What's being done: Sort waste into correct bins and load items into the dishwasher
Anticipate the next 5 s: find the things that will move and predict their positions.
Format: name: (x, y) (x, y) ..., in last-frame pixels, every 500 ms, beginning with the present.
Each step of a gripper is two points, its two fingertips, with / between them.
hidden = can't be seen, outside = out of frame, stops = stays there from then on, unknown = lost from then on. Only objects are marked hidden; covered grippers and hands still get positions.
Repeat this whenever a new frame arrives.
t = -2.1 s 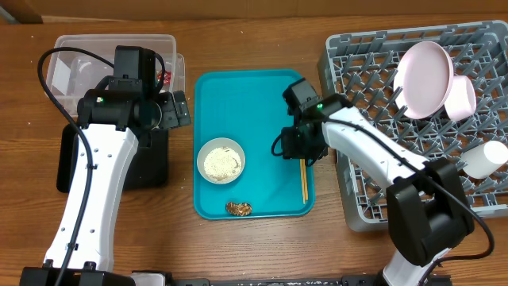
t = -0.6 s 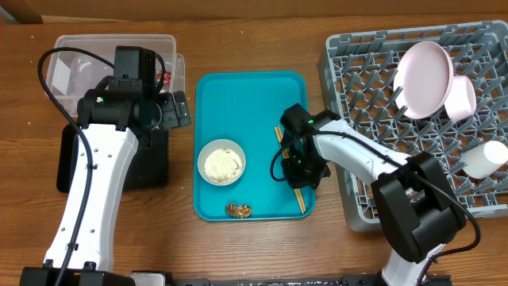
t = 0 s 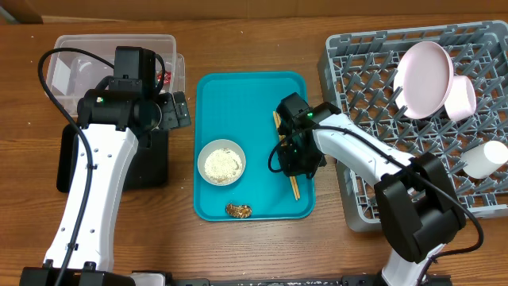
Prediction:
wooden chopsticks: (286, 156) (286, 150) (336, 122) (361, 117) (357, 132) hidden hidden hidden hidden hidden hidden
robot's left gripper: (138, 124)/(181, 113) (138, 124)/(181, 114) (138, 124)/(181, 114) (138, 124)/(181, 114) (138, 124)/(181, 114) (138, 124)/(181, 113) (209, 128)/(248, 133) (236, 165)/(264, 173) (244, 163)/(262, 169) (248, 166)/(256, 169) (249, 166)/(250, 166)
robot's right gripper: (291, 175)/(293, 174) (290, 173)/(292, 173) (331, 141)/(333, 140) (368, 141)/(370, 140) (359, 157)/(361, 156) (351, 151)/(364, 151) (364, 122)/(403, 130) stops

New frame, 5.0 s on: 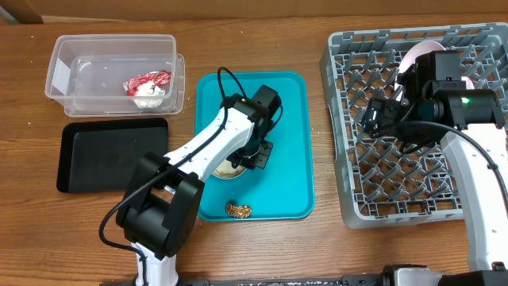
small white bowl: (226, 156) (203, 148) (164, 138) (137, 131) (129, 130) (135, 129) (177, 129) (239, 131) (257, 134) stops
white rice: (227, 160) (204, 151) (161, 143) (131, 146) (126, 159) stops
robot's left gripper: (249, 166)/(251, 166) (237, 155)/(237, 155) (176, 134)/(176, 134) (137, 130)/(137, 130) (119, 127)/(119, 127) (116, 124)/(116, 123) (184, 115)/(184, 115) (264, 139)/(264, 139) (207, 131)/(235, 133) (95, 189)/(113, 167) (105, 208)/(105, 208)

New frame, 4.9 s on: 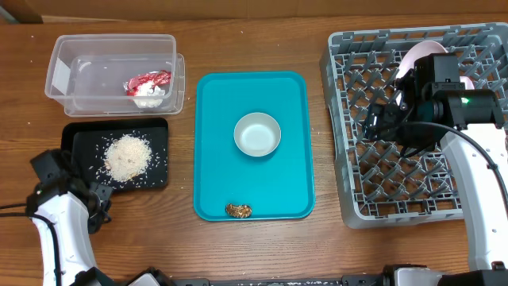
small white bowl: (257, 134) (257, 134) (257, 134) (257, 134) (260, 136) (267, 141) (287, 116) hidden hidden hidden hidden
white rice: (127, 158) (127, 149) (127, 142) stops
black tray: (113, 155) (113, 145) (113, 138) stops
robot's left gripper: (102, 211)/(102, 210) (113, 188)/(113, 188) (103, 182)/(107, 174) (146, 155)/(172, 143) (171, 161)/(199, 155) stops
robot's right gripper: (364, 131)/(402, 137) (364, 133)/(402, 139) (364, 133)/(402, 139) (316, 108)/(348, 108) (280, 137)/(297, 137) (285, 145)/(285, 145) (361, 82)/(361, 82) (440, 93)/(440, 93) (425, 112)/(426, 112) (394, 121)/(395, 121) (419, 122)/(419, 122)

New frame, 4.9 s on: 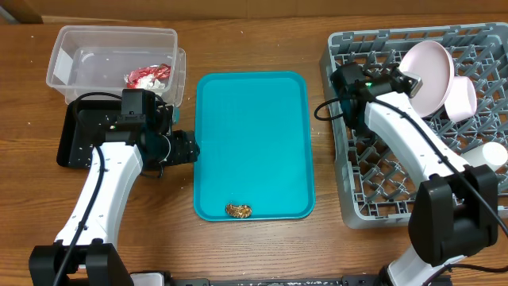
brown food scrap: (238, 211) (238, 211) (238, 211) (238, 211) (238, 211) (238, 204) (237, 188) (178, 149) (149, 126) (150, 124) hidden
robot's left gripper: (171, 157)/(198, 151) (171, 158)/(198, 152) (170, 158)/(199, 152) (192, 154)/(221, 155) (216, 185)/(249, 203) (227, 209)/(247, 217) (237, 200)/(238, 200) (167, 142)/(168, 142) (139, 116)/(139, 116) (139, 126)/(152, 121) (186, 108)/(186, 108)
robot's right gripper: (408, 123)/(408, 123) (423, 121)/(423, 121) (383, 135)/(403, 145) (402, 124)/(439, 150) (410, 131)/(447, 158) stops

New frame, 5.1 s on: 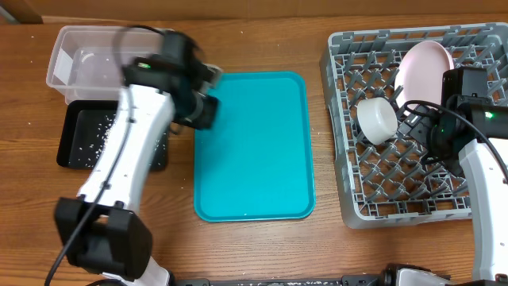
teal tray: (254, 145) (254, 145) (254, 145) (254, 145) (254, 145) (254, 144) (255, 135) stops
robot's left gripper: (214, 124)/(214, 124) (266, 227)/(266, 227) (258, 244)/(258, 244) (250, 233)/(250, 234) (248, 237)/(248, 237) (247, 228)/(247, 228) (250, 219)/(251, 219) (253, 203)/(253, 203) (211, 113)/(245, 120) (126, 137)/(168, 125) (114, 175)/(161, 165)
robot's right gripper: (410, 132)/(447, 159) (410, 132)/(447, 159) (410, 133)/(447, 159) (410, 133)/(447, 159) (410, 133)/(447, 159) (410, 133)/(447, 159) (410, 133)/(447, 159) (410, 133)/(447, 159) (354, 121)/(390, 130) (369, 128)/(409, 136) (394, 157)/(441, 162)

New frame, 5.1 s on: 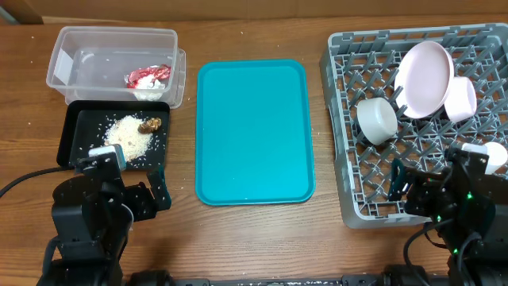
robot's left gripper: (114, 178)/(161, 168) (114, 179)/(161, 169) (114, 179)/(161, 169) (114, 179)/(161, 169) (114, 179)/(161, 169) (114, 179)/(161, 169) (116, 182)/(162, 173) (148, 165)/(189, 167) (151, 168)/(192, 171) stops
robot's right gripper: (394, 164)/(442, 170) (395, 164)/(443, 170) (391, 161)/(439, 162) (378, 155)/(423, 152) (368, 162)/(410, 160) stops

